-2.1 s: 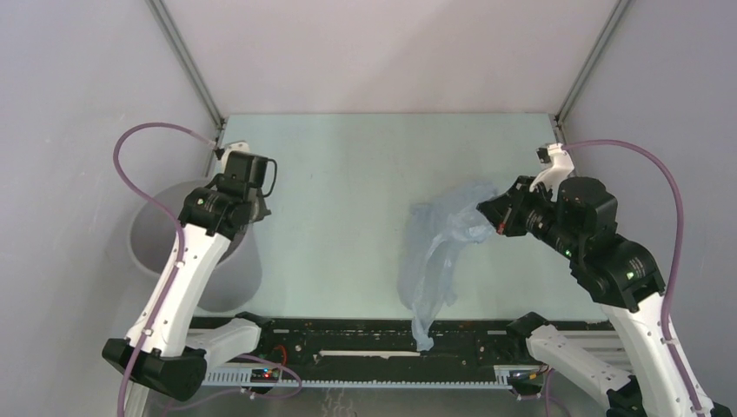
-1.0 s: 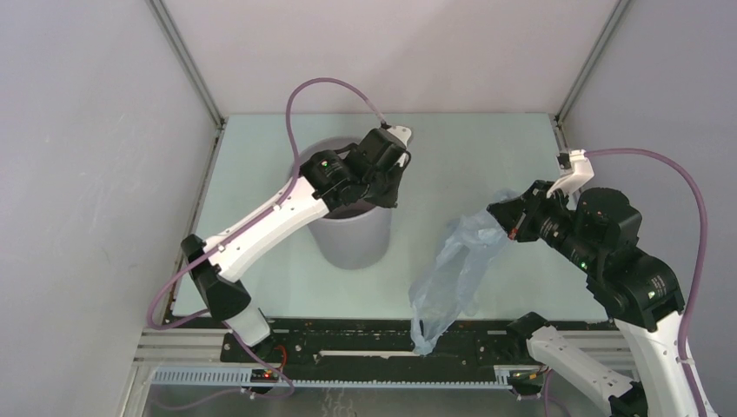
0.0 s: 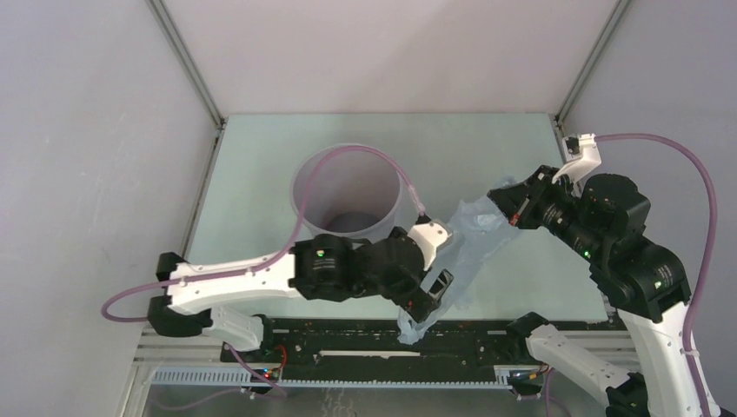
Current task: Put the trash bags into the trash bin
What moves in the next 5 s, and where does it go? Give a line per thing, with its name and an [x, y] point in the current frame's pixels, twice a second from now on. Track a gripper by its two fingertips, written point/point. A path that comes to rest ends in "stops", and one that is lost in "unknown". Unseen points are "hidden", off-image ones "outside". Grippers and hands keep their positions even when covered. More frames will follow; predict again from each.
blue plastic trash bag: [456, 257] [454, 251] [439, 220] [426, 188] [346, 155] [317, 141] [372, 128] [341, 156] [346, 153] [340, 179] [343, 182]
robot's left gripper: [408, 271]/[438, 300] [391, 291]/[415, 309] [389, 211]/[390, 212] [356, 115]/[356, 115] [251, 72]/[251, 72] [249, 85]/[249, 85] [340, 92]/[340, 92] [277, 110]/[277, 110] [296, 112]/[296, 112] [275, 141]/[275, 141] [268, 139]/[268, 139]
robot's right gripper: [490, 190]/[490, 190] [491, 186]/[491, 186] [500, 178]/[500, 178] [496, 131]/[496, 131] [420, 74]/[420, 74] [363, 99]/[363, 99] [429, 108]/[429, 108] [396, 123]/[396, 123] [405, 128]/[405, 128] [387, 163]/[387, 163] [407, 163]/[407, 163]

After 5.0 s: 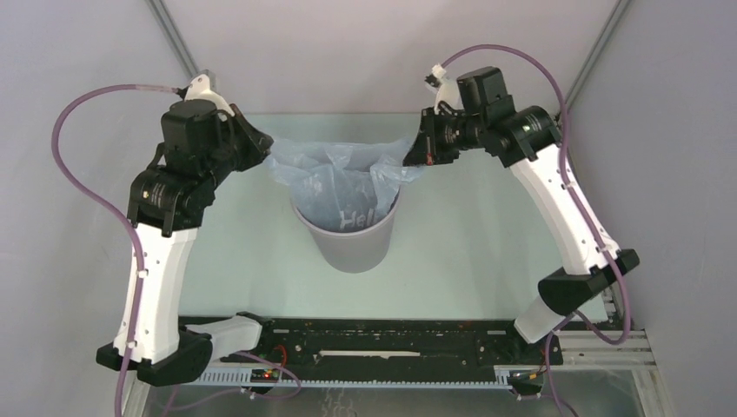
blue plastic trash bag: [343, 182] [343, 188] [342, 189] [339, 189] [339, 190] [340, 191] [341, 192] [343, 193] [343, 192] [346, 194] [348, 200]
robot's left gripper: [269, 138]/[269, 138] [279, 151]/[279, 151] [285, 154]/[285, 154] [286, 155]/[286, 154] [266, 193]/[293, 175] [279, 190]/[300, 168] [295, 185]/[306, 162] [310, 174]/[321, 156] [305, 169]/[305, 169] [303, 197]/[303, 197] [297, 213]/[297, 213]
robot's right gripper: [406, 162]/[406, 162] [405, 165]/[436, 167] [402, 184]/[429, 197] [365, 197]/[394, 203] [393, 186]/[393, 186] [384, 187]/[384, 187] [385, 187]/[385, 187] [386, 188]/[386, 188] [397, 184]/[397, 184] [405, 192]/[405, 192] [421, 188]/[421, 188]

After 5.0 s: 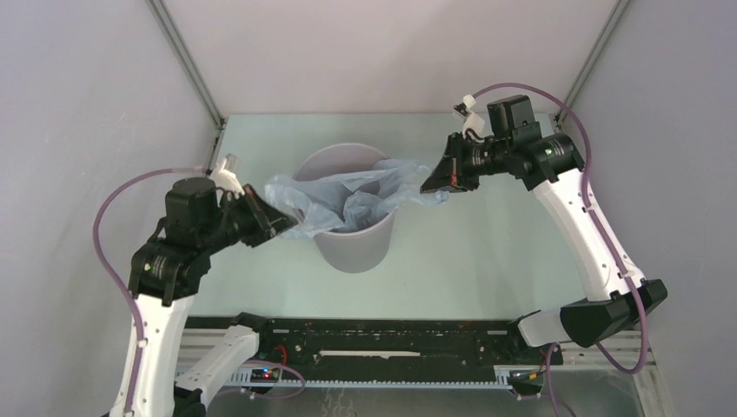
blue plastic trash bag: [348, 200] [351, 211] [351, 207] [347, 202] [341, 194] [343, 199] [344, 202] [344, 198] [343, 190] [341, 184] [342, 184]
robot's left gripper: [295, 219]/[295, 219] [261, 250]/[261, 250] [250, 233]/[250, 233] [251, 219]/[274, 208] [218, 199]/[254, 181] [258, 165]/[292, 155] [262, 179]/[293, 171] [268, 173]/[280, 169] [279, 163]/[279, 163] [285, 160]/[285, 160] [287, 172]/[288, 171]
robot's right gripper: [422, 189]/[422, 189] [441, 204]/[441, 204] [453, 208]/[453, 209] [424, 188]/[450, 187] [414, 171]/[444, 159] [399, 165]/[425, 142] [382, 190]/[399, 162] [388, 172]/[397, 161] [388, 153]/[388, 153] [387, 138]/[388, 138] [392, 156]/[394, 156]

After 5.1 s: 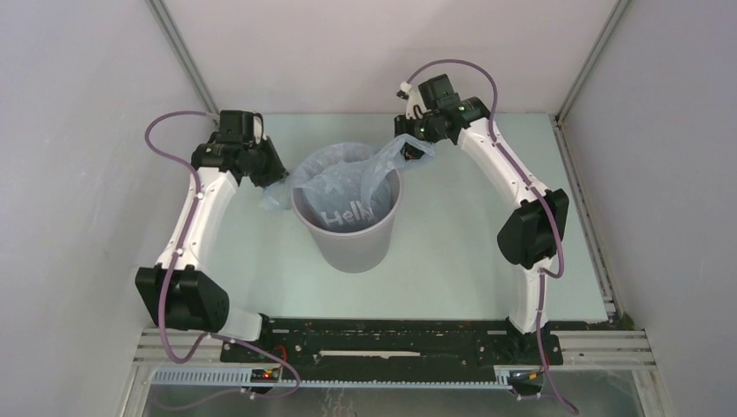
grey trash bin: [348, 206] [348, 206] [348, 206] [348, 206] [348, 206] [349, 211] [352, 221] stops
blue plastic trash bag: [342, 184] [344, 184] [344, 185] [345, 186] [348, 187] [349, 192] [354, 202] stops
robot's left gripper: [285, 179]/[288, 177] [256, 192]/[281, 180] [252, 204]/[283, 190] [249, 213]/[273, 195] [271, 222]/[272, 221] [275, 239]/[275, 239] [274, 245]/[274, 245] [289, 251]/[289, 251] [306, 252]/[306, 252] [301, 244]/[301, 244] [302, 244]/[302, 244]
robot's right gripper: [392, 162]/[399, 162] [405, 140]/[429, 142] [414, 136]/[439, 148] [419, 161]/[425, 167] [427, 177]/[427, 177] [432, 196]/[432, 196] [447, 202]/[448, 203] [438, 193]/[456, 200] [422, 192]/[441, 208] [413, 172]/[424, 191] [413, 186]/[429, 209]

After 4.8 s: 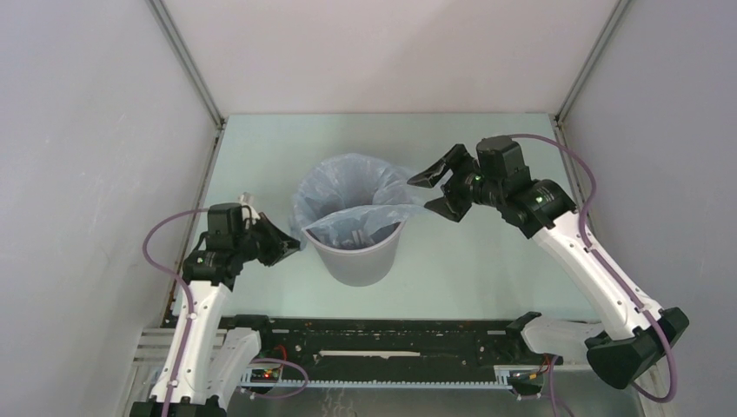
robot's left gripper: [302, 245]/[302, 245] [303, 240]/[303, 240] [303, 238]/[303, 238] [300, 254]/[300, 254] [285, 263]/[285, 263] [284, 274]/[284, 274] [287, 274]/[287, 274] [282, 280]/[282, 280] [293, 258]/[293, 258] [298, 257]/[298, 257] [302, 257]/[302, 257]
robot's right gripper: [410, 182]/[426, 204] [419, 192]/[434, 213] [415, 196]/[416, 197] [419, 223]/[419, 223] [431, 238]/[432, 239] [421, 225]/[432, 236] [411, 231]/[415, 236] [422, 241]/[422, 241] [416, 234]/[421, 239] [421, 185]/[431, 198] [418, 200]/[418, 201]

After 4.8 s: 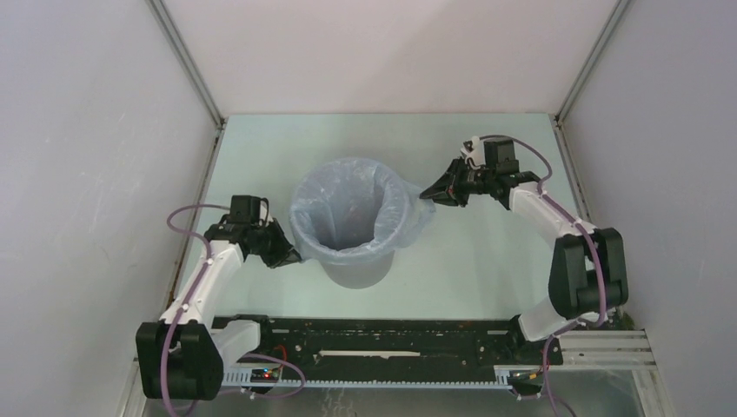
robot's left gripper: [301, 258]/[301, 258] [306, 258]/[306, 258] [311, 253]/[311, 253] [315, 263]/[315, 263] [318, 262]/[318, 262] stops
robot's right gripper: [421, 196]/[423, 198] [404, 212]/[405, 213] [447, 163]/[465, 173] [360, 179]/[385, 172] [347, 234]/[368, 223] [321, 213]/[344, 202] [349, 216]/[372, 206] [344, 218]/[366, 208] [322, 205]/[344, 196] [335, 223]/[357, 212] [327, 214]/[351, 203]

